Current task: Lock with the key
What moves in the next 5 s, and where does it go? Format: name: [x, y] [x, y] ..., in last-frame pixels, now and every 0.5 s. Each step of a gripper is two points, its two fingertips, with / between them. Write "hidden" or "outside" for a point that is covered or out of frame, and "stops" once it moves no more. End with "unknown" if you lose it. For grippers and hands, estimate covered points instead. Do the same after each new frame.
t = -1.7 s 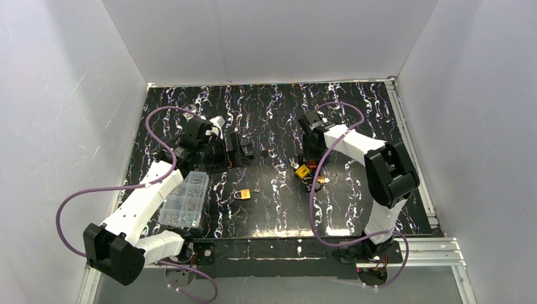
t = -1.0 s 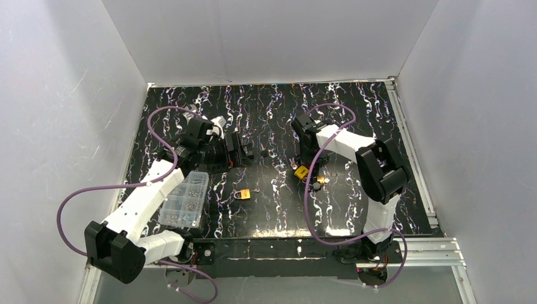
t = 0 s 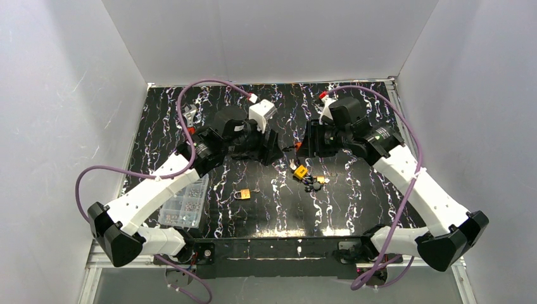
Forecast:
orange padlock: [297, 147] [294, 148] [291, 149] [289, 148] [288, 152] [290, 151] [290, 148] [289, 147] [286, 146] stops
left gripper: [279, 160]/[283, 152] [282, 159]/[285, 150] [283, 156]/[285, 151] [281, 153]/[282, 149] [280, 156]/[280, 152] [281, 157]/[281, 152] [280, 153]/[280, 149] [278, 151]/[278, 147] [274, 151]/[274, 147] stops
right gripper: [299, 153]/[300, 144] [294, 155]/[296, 146] [291, 156]/[293, 146] [299, 150]/[303, 142] [300, 151]/[309, 133] [298, 155]/[300, 134] [297, 152]/[298, 136] [294, 150]/[296, 138] [292, 150]/[293, 139] stops

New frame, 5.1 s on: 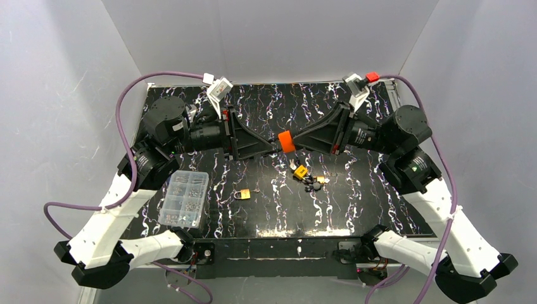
orange padlock: [286, 142] [288, 137] [289, 138] [287, 139] [284, 137] [283, 135] [280, 135] [272, 138] stops
left gripper: [274, 150]/[274, 146] [273, 149]/[273, 144] [274, 148]/[274, 144] [277, 147]/[277, 143] [275, 145]/[275, 141] [274, 142]/[273, 138] [271, 141]/[270, 137] [263, 143]/[262, 138] stops

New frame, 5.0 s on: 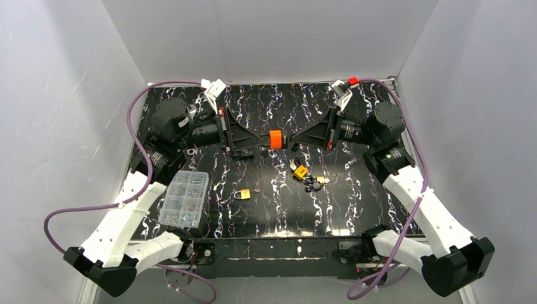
orange padlock: [275, 139] [269, 139] [268, 157] [269, 190] [276, 205] stops
orange padlock's black keys: [294, 144] [309, 136] [299, 144] [290, 178] [291, 197] [294, 205] stops
yellow padlock: [302, 173] [302, 173] [302, 173] hidden hidden hidden [302, 173] [301, 172] [295, 165] [289, 159] [284, 153]
left gripper: [266, 143]/[266, 139] [260, 141]/[260, 138] [262, 158]/[263, 154] [264, 190]/[265, 186] [270, 205]/[272, 202] [271, 204]/[276, 195] [274, 185]/[277, 177] [274, 180]/[277, 172] [277, 176]/[279, 167] [279, 172]/[282, 163] [280, 168]/[283, 159]
right gripper: [290, 140]/[290, 137] [309, 133]/[309, 130] [299, 143]/[299, 139] [288, 176]/[288, 173] [289, 194]/[289, 191] [295, 193]/[289, 188] [300, 175]/[295, 168] [299, 175]/[293, 167] [295, 169]/[288, 161] [290, 162]/[283, 154] [286, 157]/[278, 148]

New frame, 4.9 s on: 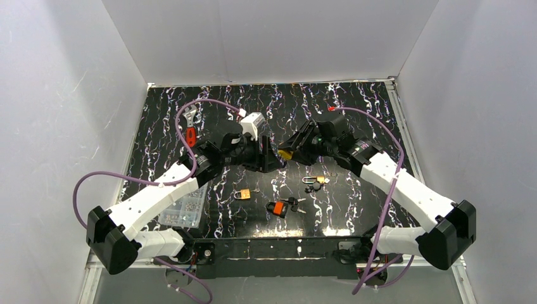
yellow padlock: [284, 155] [281, 150] [278, 145] [275, 144] [270, 147] [279, 160] [290, 171] [291, 171] [292, 167] [291, 159] [291, 155]
yellow padlock's keys: hidden hidden hidden [284, 144] [281, 145] [293, 159] [305, 165] hidden hidden hidden hidden
left gripper: [281, 169]/[284, 160] [278, 164]/[280, 156] [274, 160]/[276, 153] [271, 157]/[272, 152] [265, 158]/[266, 153] [271, 172]/[272, 167] [279, 183]/[281, 178] [280, 184]/[282, 179] [281, 178]/[282, 173] [280, 167]/[280, 162] [279, 159]/[279, 155]
right gripper: [286, 158]/[279, 149] [285, 154]/[278, 145] [283, 149]/[277, 141] [284, 145]/[280, 138] [296, 142]/[297, 136] [300, 157]/[304, 146] [299, 174]/[299, 159] [294, 176]/[297, 162] [292, 172]/[296, 162] [290, 162]/[293, 156] [289, 158]/[293, 152]

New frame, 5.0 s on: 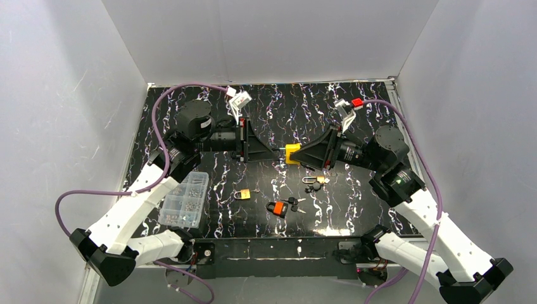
yellow padlock: [291, 155] [292, 155] [287, 152] [285, 151] [283, 151] [282, 152] [279, 147] stops
yellow padlock's keys: hidden hidden [304, 161] [302, 161] hidden hidden hidden [294, 154] stops
left gripper: [279, 159]/[279, 155] [278, 156]/[278, 152] [272, 155]/[272, 151] [270, 155]/[270, 150] [273, 155]/[273, 151] [274, 156]/[274, 152] [270, 150]/[270, 146] stops
right gripper: [289, 158]/[293, 152] [290, 158]/[294, 152] [286, 156]/[289, 150] [284, 155]/[287, 149] [281, 156]/[284, 149] [280, 157]/[283, 150] [291, 155]/[293, 147] [300, 153]/[301, 143] [299, 152]/[299, 144] stops

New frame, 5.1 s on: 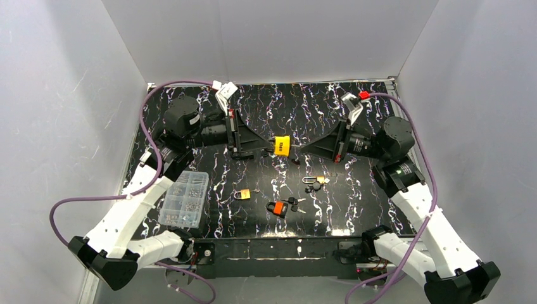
yellow padlock: [279, 145] [281, 141] [289, 155] [294, 158] [291, 159] stops
yellow padlock's keys: [297, 155] [308, 139] [315, 152] [311, 156] [308, 159] [305, 162] stops
left gripper: [271, 147]/[271, 143] [274, 142]/[274, 139] [283, 154]/[284, 151] [287, 156]/[287, 152] [282, 157]/[281, 150] [277, 158]/[275, 150] [270, 164]/[268, 156] [267, 171]/[265, 162] stops
right gripper: [301, 150]/[301, 147] [311, 141]/[311, 137] [315, 152]/[315, 148] [311, 155]/[311, 152] [310, 157]/[308, 152] [310, 159]/[306, 153] [316, 164]/[312, 158] [320, 179]/[316, 171] stops

